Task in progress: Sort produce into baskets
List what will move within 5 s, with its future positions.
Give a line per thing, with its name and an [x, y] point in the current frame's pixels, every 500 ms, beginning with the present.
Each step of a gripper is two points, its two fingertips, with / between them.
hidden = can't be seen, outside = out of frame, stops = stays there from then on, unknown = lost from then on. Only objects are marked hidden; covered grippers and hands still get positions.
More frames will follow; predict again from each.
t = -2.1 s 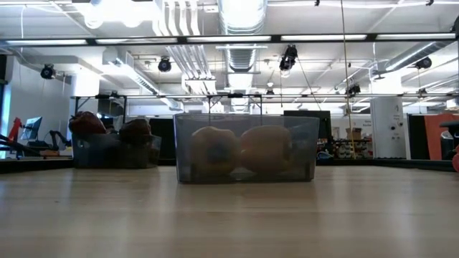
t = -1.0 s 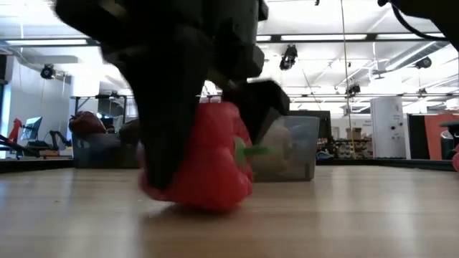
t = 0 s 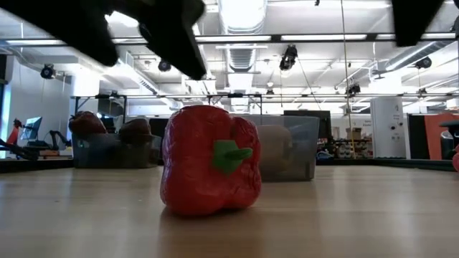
red bell pepper: [210, 161] [212, 160] [214, 160] [76, 35] hidden hidden hidden hidden hidden hidden hidden
robot's left gripper: [195, 73]/[115, 57] [239, 114]/[163, 126] [235, 155]/[175, 163] [117, 66]/[27, 19] outside outside outside outside outside outside outside
robot's right gripper: outside outside outside outside outside outside outside [339, 7]/[352, 29] [438, 117]/[448, 101] outside outside

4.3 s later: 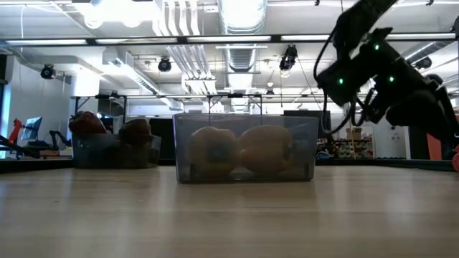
red bell pepper: [456, 160] [456, 158] [455, 157] [389, 127] [279, 77] [150, 101] [80, 139] [65, 147] [57, 148] hidden hidden
robot's left gripper: outside outside outside outside outside outside [2, 28]/outside [75, 50]/outside [102, 92]/outside [97, 152]/[32, 157] outside
robot's right gripper: [457, 134]/[457, 122] outside outside [451, 116]/[444, 117] outside/[340, 24] outside/[131, 25] outside/[137, 66] outside/[201, 7] outside outside outside/[232, 3]

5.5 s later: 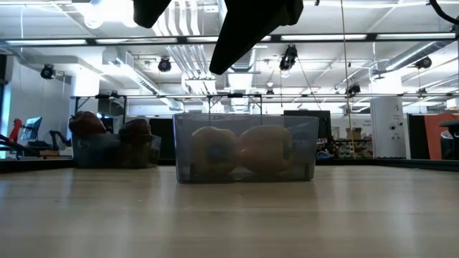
robot's left gripper: outside outside outside outside outside outside outside outside [158, 12]/outside [131, 41]/[123, 23] [115, 76]/[102, 61]
robot's right gripper: outside/[221, 22] outside/[225, 21] outside outside outside outside outside outside outside/[280, 20] [347, 5]/[333, 30] [364, 41]/[346, 68]

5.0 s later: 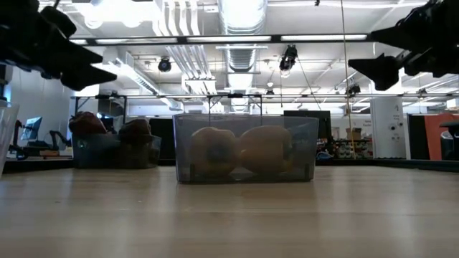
robot's left gripper: [115, 76]/[102, 61] [118, 89]/[101, 77] [124, 72]/[104, 64] [123, 71]/[102, 60] stops
robot's right gripper: [364, 41]/[346, 68] [366, 66]/[349, 92] [368, 73]/[350, 97] [368, 74]/[351, 99] [383, 47]/[356, 78] [383, 39]/[355, 71] stops

